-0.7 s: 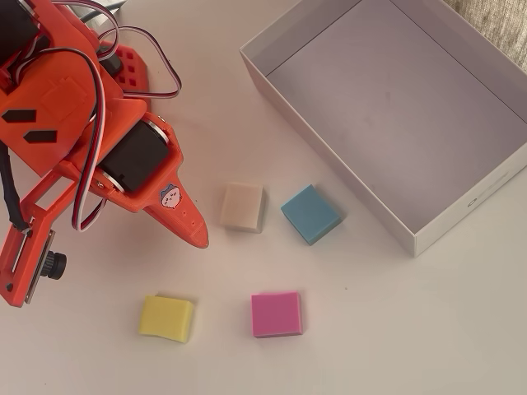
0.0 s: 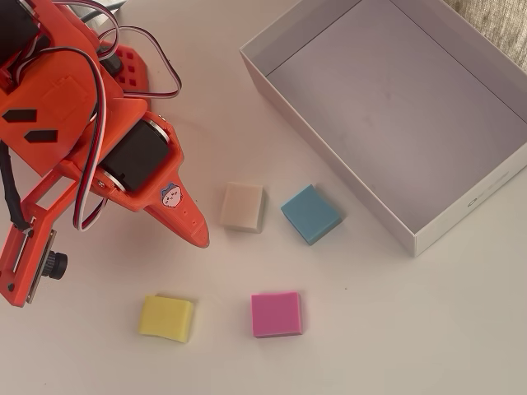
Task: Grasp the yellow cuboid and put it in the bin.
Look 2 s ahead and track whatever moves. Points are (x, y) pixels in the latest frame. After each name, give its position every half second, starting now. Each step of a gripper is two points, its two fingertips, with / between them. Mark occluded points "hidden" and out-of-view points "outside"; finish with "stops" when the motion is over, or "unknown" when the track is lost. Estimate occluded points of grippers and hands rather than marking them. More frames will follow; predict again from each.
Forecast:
orange robot gripper: (207, 246)/(205, 245) (209, 243)/(206, 243) (219, 255)/(214, 253) (199, 322)/(213, 282) (152, 393)/(197, 301)

